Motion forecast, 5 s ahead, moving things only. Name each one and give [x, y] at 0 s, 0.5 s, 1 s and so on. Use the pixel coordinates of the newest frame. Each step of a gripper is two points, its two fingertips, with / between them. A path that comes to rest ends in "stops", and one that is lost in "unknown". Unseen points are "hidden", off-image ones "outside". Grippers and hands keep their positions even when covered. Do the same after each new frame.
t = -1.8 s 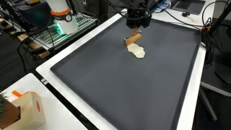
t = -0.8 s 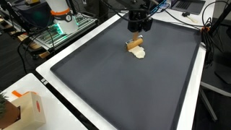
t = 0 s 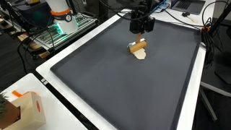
wooden dough roller: [138, 44] [139, 46] [141, 48] [141, 49] [140, 48] [138, 46] [136, 44] [134, 43] [133, 42] [131, 41] [134, 33]
black robot gripper: [136, 34]/[141, 32] [137, 35]/[143, 33] [139, 36]/[144, 35] [139, 37]/[145, 35] [138, 37]/[144, 35] [137, 36]/[142, 35] [135, 35]/[141, 34] [134, 34]/[139, 33] [132, 34]/[138, 32] [131, 33]/[137, 31] [134, 22]/[140, 21]

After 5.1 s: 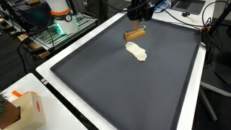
wooden dough roller: [135, 32] [140, 21] [141, 16] [143, 12] [143, 17] [140, 29] [137, 38] [132, 42] [128, 44] [126, 45] [126, 45]
black robot gripper: [134, 20]/[140, 19] [138, 6]/[145, 6] outside outside [143, 0]/[149, 1] [141, 11]/[147, 12] [139, 19]/[145, 21] [135, 23]/[141, 26] [133, 26]/[138, 29] [131, 28]/[137, 31] [131, 29]/[137, 32]

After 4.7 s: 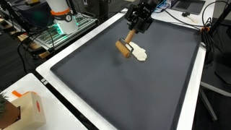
wooden dough roller: [125, 45] [126, 46] [127, 46] [129, 45] [134, 43] [140, 40] [143, 36] [145, 34] [148, 34] [150, 35] [150, 36]
black robot gripper: [131, 29]/[136, 32] [132, 29]/[137, 32] [133, 30]/[138, 33] [134, 29]/[140, 32] [138, 27]/[144, 30] [141, 25]/[147, 27] [143, 23]/[149, 24] [144, 22]/[150, 24] [147, 25]/[152, 27] [148, 28]/[154, 30] [148, 29]/[153, 31]

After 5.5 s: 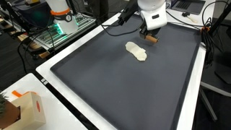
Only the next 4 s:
wooden dough roller: [150, 37] [148, 38] [146, 38] [146, 38] [147, 36] [143, 33] [139, 31] [136, 28] [135, 26]
black robot gripper: [147, 30]/[153, 32] [145, 31]/[151, 33] [144, 31]/[149, 33] [143, 31]/[148, 34] [144, 29]/[149, 32] [142, 24]/[147, 27] [138, 18]/[144, 20] [135, 12]/[141, 13] [135, 8]/[141, 10]

